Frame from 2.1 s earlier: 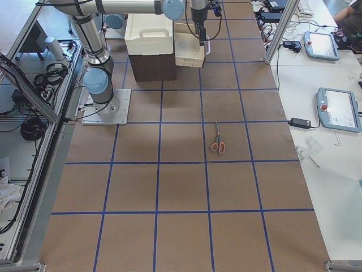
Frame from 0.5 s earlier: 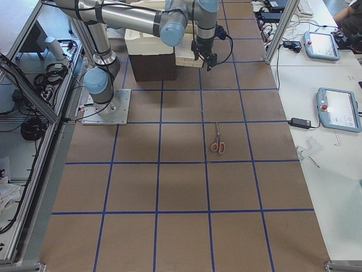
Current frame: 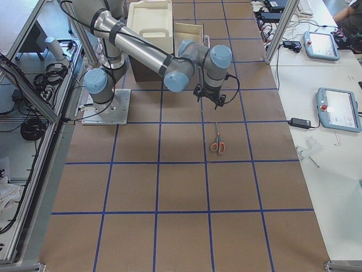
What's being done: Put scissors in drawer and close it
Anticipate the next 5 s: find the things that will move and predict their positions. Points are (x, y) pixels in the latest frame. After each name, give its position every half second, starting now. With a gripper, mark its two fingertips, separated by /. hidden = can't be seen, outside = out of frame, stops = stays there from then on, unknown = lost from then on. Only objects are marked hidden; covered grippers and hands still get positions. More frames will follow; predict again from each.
orange-handled scissors: (218, 140) (218, 140) (218, 140) (218, 140) (218, 140) (218, 140) (220, 138) (222, 136) (215, 106) (207, 72) (199, 41)
robot's right gripper: (200, 101)/(215, 108) (208, 127)/(224, 127) (209, 133)/(224, 131) (209, 137)/(224, 135) (210, 138)/(224, 137) (211, 140)/(222, 139) (215, 140)/(221, 140) (219, 129)/(226, 128) (220, 93)/(226, 92) (211, 60)/(217, 59) (196, 40)/(202, 40)

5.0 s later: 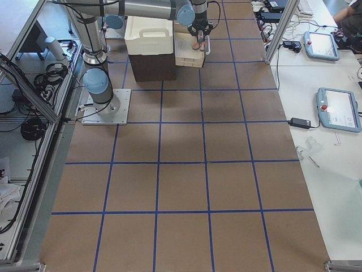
orange-handled scissors: (200, 41) (195, 41) (190, 42) (188, 45) (187, 47) stops
robot's left gripper: outside outside outside outside outside outside outside outside outside outside/(194, 4) (204, 8)/(205, 14)
robot's right gripper: (198, 41)/(203, 41) (190, 39)/(195, 39) (189, 42)/(194, 42) (186, 45)/(191, 45) (185, 47)/(190, 47) (185, 47)/(190, 47) (183, 44)/(193, 45) (187, 33)/(202, 34) (192, 32)/(208, 34) (195, 34)/(207, 41) (196, 33)/(200, 44)

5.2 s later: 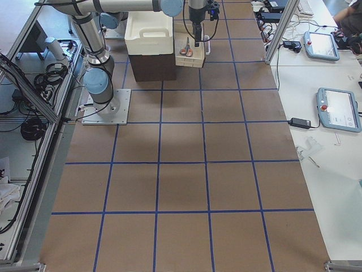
orange-handled scissors: (187, 48) (187, 48) (187, 48) (187, 48) (187, 48) (187, 48) (186, 47) (185, 46) (184, 45) (182, 45) (179, 46)
wooden drawer with white handle: (189, 45) (189, 45) (189, 45) (189, 45) (189, 45) (189, 45) (189, 45) (188, 43) (187, 42) (184, 42) (182, 43)
robot's left gripper: (209, 14)/(211, 20) (215, 28)/(217, 35) (218, 37)/(220, 45) (217, 43)/(218, 52) (216, 47)/(217, 56) (213, 50)/(215, 59) (210, 52)/(211, 61) (208, 50)/(209, 59) (207, 47)/(208, 56) (207, 45)/(208, 54) (203, 43)/(204, 52)
robot's right gripper: (195, 35)/(197, 46) (195, 36)/(196, 47) (195, 38)/(196, 50) (198, 42)/(197, 54) (197, 43)/(197, 55) (197, 43)/(196, 55) (195, 43)/(195, 55) stops

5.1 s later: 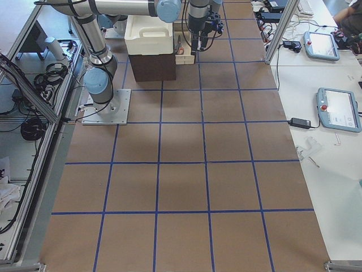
wooden drawer with white handle: (181, 43) (173, 44) (166, 44) (163, 44) stops
robot's left gripper: (202, 42)/(202, 51) (192, 38)/(193, 47) (182, 33)/(182, 42) (179, 33)/(178, 42) (177, 33)/(177, 42) (184, 28)/(185, 37) (190, 9)/(191, 17) outside/(188, 6) outside outside outside
robot's right gripper: (193, 43)/(193, 55) (193, 43)/(193, 55) (193, 42)/(193, 54) (193, 43)/(193, 55) (193, 43)/(193, 55) (193, 43)/(192, 55) (193, 43)/(193, 55) (193, 40)/(193, 52) (191, 34)/(190, 45) stops

